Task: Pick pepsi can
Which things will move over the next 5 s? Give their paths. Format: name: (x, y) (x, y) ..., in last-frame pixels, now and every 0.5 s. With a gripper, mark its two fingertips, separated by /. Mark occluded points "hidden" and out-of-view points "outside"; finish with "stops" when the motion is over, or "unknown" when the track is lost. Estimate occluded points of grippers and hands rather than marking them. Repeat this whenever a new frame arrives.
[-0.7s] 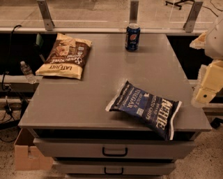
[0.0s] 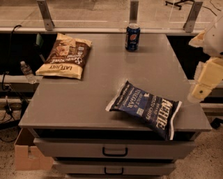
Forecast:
robot gripper: (192, 100)/(190, 43) (176, 86)/(181, 40) (161, 72)/(173, 37) (150, 63)/(167, 36) (148, 64)/(166, 38) (145, 63)/(164, 40) (139, 60)/(162, 42) (134, 55)/(158, 41) (129, 50)/(153, 37) (125, 48)/(147, 35) (122, 46)/(138, 35)

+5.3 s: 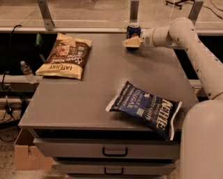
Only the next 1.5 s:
blue Pepsi can: (133, 36) (131, 37) (130, 33) (130, 30)
robot gripper: (123, 43)/(128, 36) (122, 43)/(126, 36) (121, 41)/(124, 34) (121, 39)/(123, 32)

